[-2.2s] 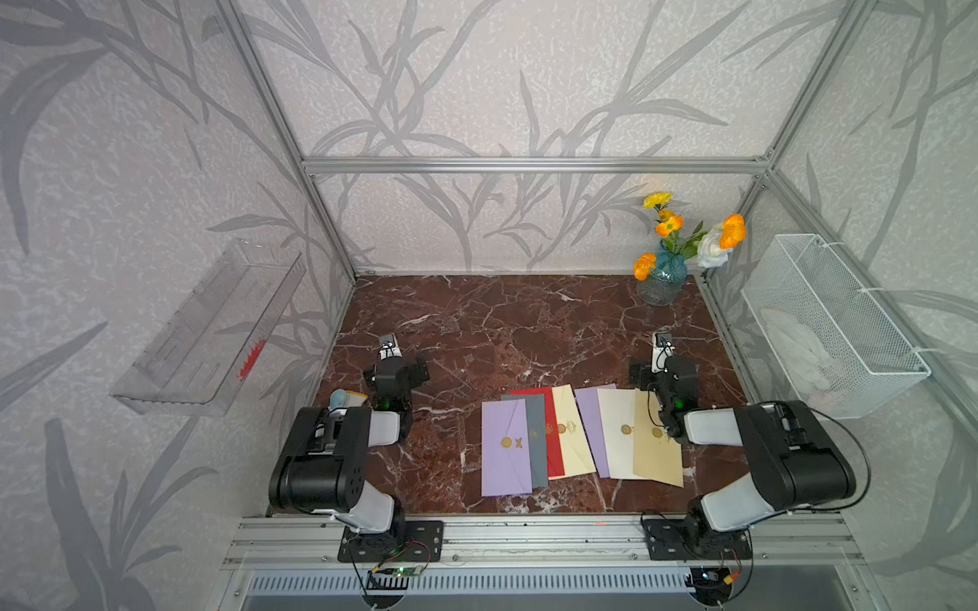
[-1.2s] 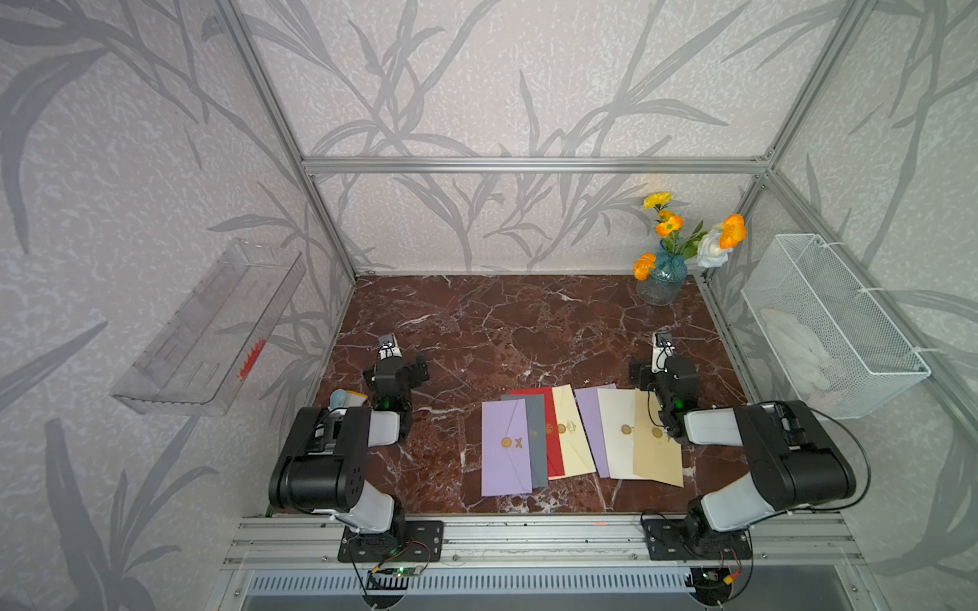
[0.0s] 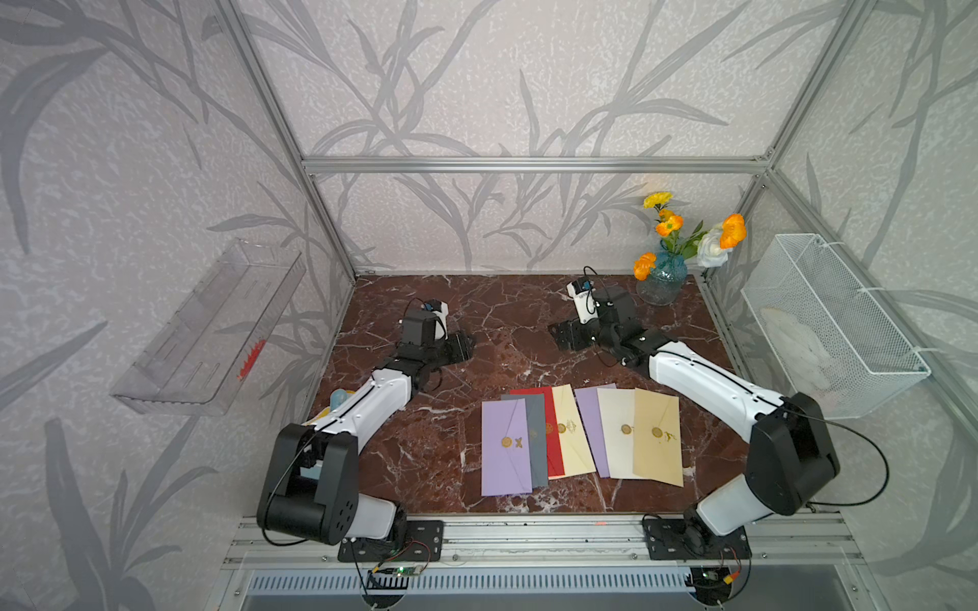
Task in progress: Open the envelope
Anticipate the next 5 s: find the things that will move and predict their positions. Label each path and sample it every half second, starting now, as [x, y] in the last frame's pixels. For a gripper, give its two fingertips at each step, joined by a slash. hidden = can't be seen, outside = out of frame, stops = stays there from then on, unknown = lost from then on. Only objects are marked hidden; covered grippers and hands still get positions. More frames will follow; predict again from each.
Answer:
lavender envelope with gold seal: [506, 446] [506, 446] [506, 446] [506, 447] [509, 445] [514, 440] [520, 438] stops
robot's left gripper: [456, 344]/[475, 339] [482, 387]/[492, 382] [481, 420]/[490, 414] [478, 436]/[489, 428] [487, 434]/[497, 426] [491, 433]/[500, 425] [493, 432]/[502, 424] stops
robot's right gripper: [548, 326]/[577, 317] [517, 388]/[534, 386] [515, 411]/[531, 413] [515, 425]/[532, 428] [510, 422]/[526, 428] [510, 413]/[526, 420] [515, 400]/[533, 405] [523, 406]/[541, 412] [525, 403]/[542, 408] [523, 408]/[540, 414] [520, 406]/[536, 413]

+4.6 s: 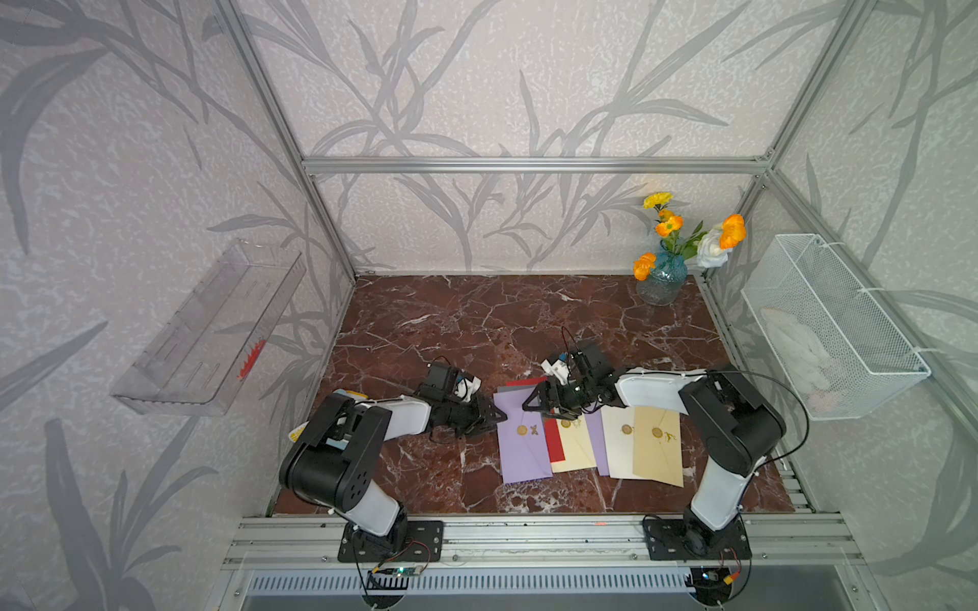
lavender envelope with gold seal: [523, 435] [523, 432] [524, 430] [524, 426] [525, 420] [524, 410] [524, 353] [513, 328] [509, 325] [507, 327] [494, 310]
robot's left gripper: [496, 427]/[505, 419] [498, 426]/[507, 417] [499, 425]/[508, 417] [499, 425]/[508, 417] [501, 425]/[510, 417] [495, 423]/[506, 414] [479, 360]/[493, 352] [481, 308]/[489, 302] [496, 315]/[500, 314] [501, 316]/[501, 316] [490, 300]/[490, 300]
robot's right gripper: [523, 408]/[539, 415] [520, 405]/[535, 412] [521, 403]/[533, 409] [519, 395]/[530, 402] [516, 393]/[523, 398] [521, 399]/[521, 399] [530, 338]/[530, 338] [515, 308]/[515, 308] [509, 310]/[509, 310] [508, 313]/[510, 313] [514, 313]/[527, 306]

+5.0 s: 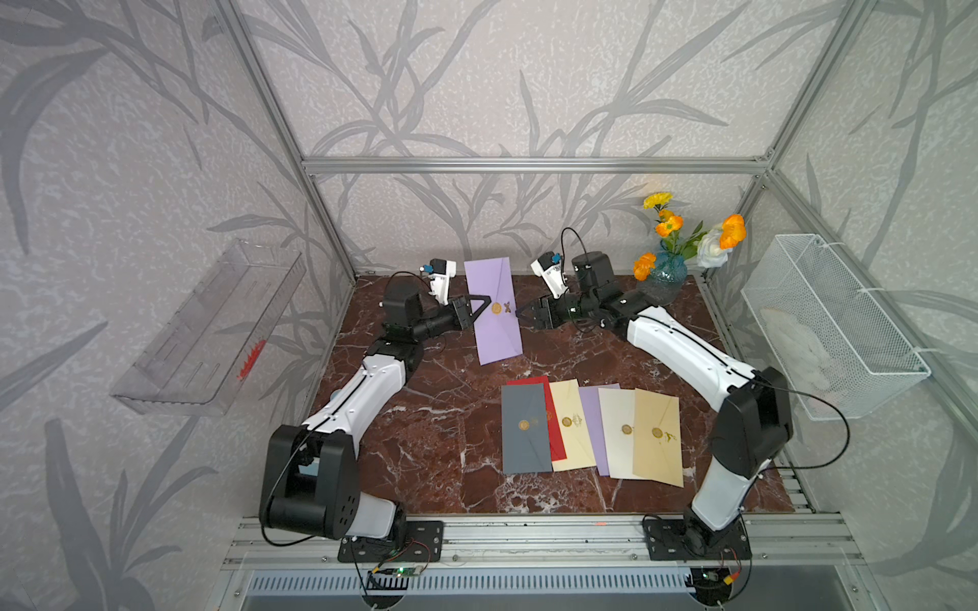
lavender envelope with gold seal: [494, 310] [492, 310] [487, 314] [482, 316] [479, 318] [480, 323] [481, 326] stops
robot's left gripper: [490, 300]/[490, 300] [488, 294]/[489, 294] [487, 304]/[488, 304] [479, 306]/[479, 306] [475, 309]/[476, 309] [474, 313]/[475, 313] [474, 317]/[474, 316] stops
robot's right gripper: [514, 313]/[527, 306] [499, 352]/[515, 335] [499, 340]/[518, 324] [495, 341]/[514, 326] [493, 337]/[512, 323] [496, 331]/[516, 317] [496, 331]/[518, 316] [499, 335]/[520, 318] [491, 353]/[510, 334] [494, 351]/[513, 334] [499, 346]/[518, 329]

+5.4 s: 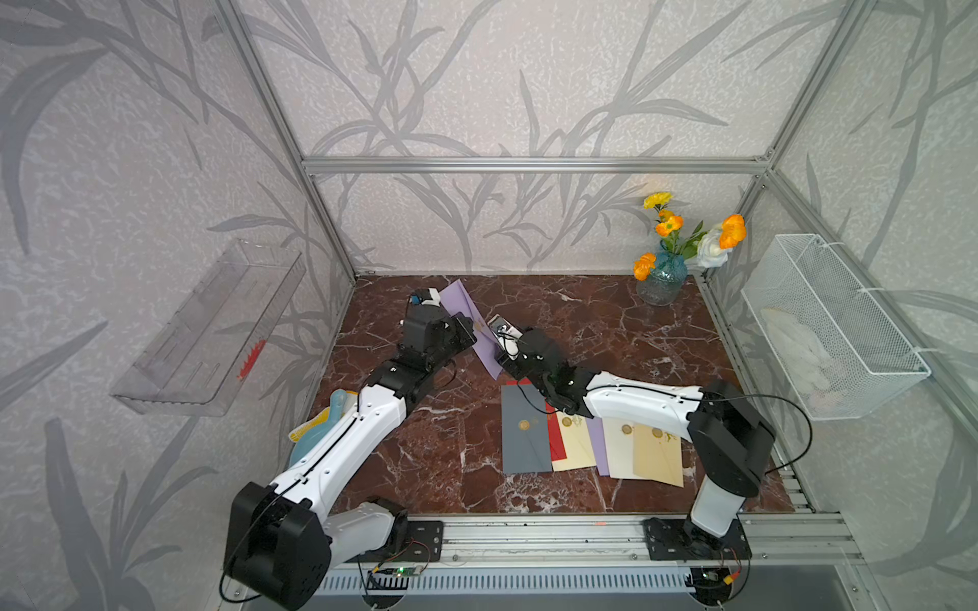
lavender envelope with gold seal: [477, 330] [478, 327] [479, 328] [481, 331] [483, 335] [487, 337] [491, 339] [494, 339] [494, 336] [494, 326] [496, 318]
robot's left gripper: [471, 322]/[472, 321] [474, 322]/[475, 322] [475, 323]/[475, 322] [477, 324]/[478, 323] [480, 329]/[481, 329] [480, 336]/[481, 335] [492, 336]/[493, 336] [485, 335]/[485, 335] [480, 334]/[480, 334] [483, 322]/[483, 322] [486, 317]/[487, 317]
robot's right gripper: [497, 341]/[516, 325] [495, 334]/[514, 318] [493, 330]/[513, 313] [491, 326]/[511, 309] [489, 320]/[510, 303] [501, 313]/[522, 298] [506, 318]/[526, 304] [527, 321]/[548, 311] [551, 312]/[572, 304] [534, 333]/[545, 324] [528, 333]/[529, 330]

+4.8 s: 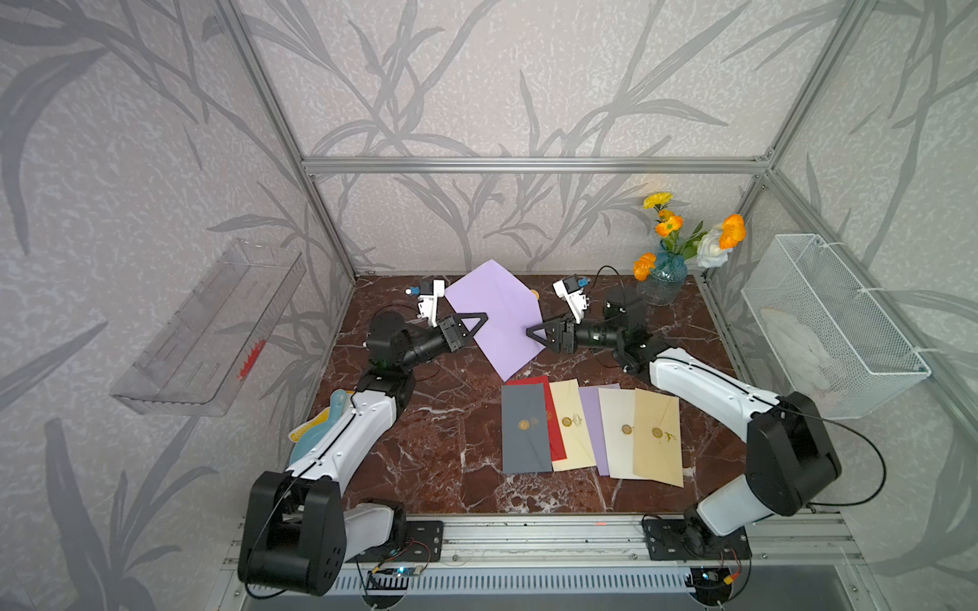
lavender envelope with gold seal: [495, 318] [497, 319] [492, 319] [485, 307] [451, 311] [446, 310] [441, 313] [438, 316] [437, 321] [435, 325] [432, 329]
robot's left gripper: [485, 316]/[485, 316] [485, 317]/[485, 317] [468, 326]/[483, 320] [423, 331]/[449, 322] [416, 346]/[442, 334] [417, 348]/[442, 336] [416, 350]/[441, 338] stops
robot's right gripper: [527, 333]/[533, 327] [527, 330]/[527, 330] [522, 331]/[522, 331] [502, 302]/[502, 302] [453, 317]/[453, 317] [447, 315]/[447, 315] [442, 318]/[442, 318] [440, 321]/[441, 321] [441, 330]/[441, 330] [438, 333]/[442, 336] [441, 336]/[450, 343]

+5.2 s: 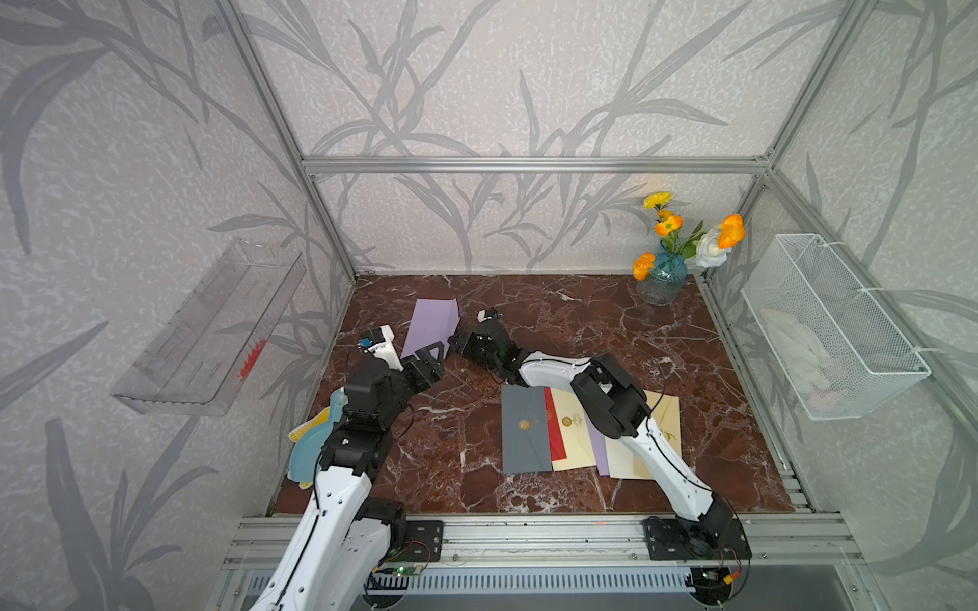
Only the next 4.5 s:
gray envelope with gold seal: [526, 428] [526, 428] [526, 428] [526, 428] [526, 428] [526, 428] [526, 428] [526, 423] [527, 410] [526, 388]
robot's left gripper: [415, 357]/[440, 345] [433, 359]/[456, 347] [469, 364]/[489, 354] [486, 386]/[504, 377] [493, 402]/[511, 393] [497, 414]/[514, 405] [503, 412]/[518, 403] [504, 411]/[519, 402] [504, 399]/[520, 391] [506, 370]/[519, 364]
robot's right gripper: [444, 337]/[455, 343] [462, 317]/[479, 319] [530, 374]/[547, 373] [536, 402]/[550, 400] [535, 416]/[549, 415] [536, 417]/[548, 419] [529, 413]/[538, 416] [531, 413]/[531, 413] [531, 396]/[531, 396] [530, 372]/[530, 372]

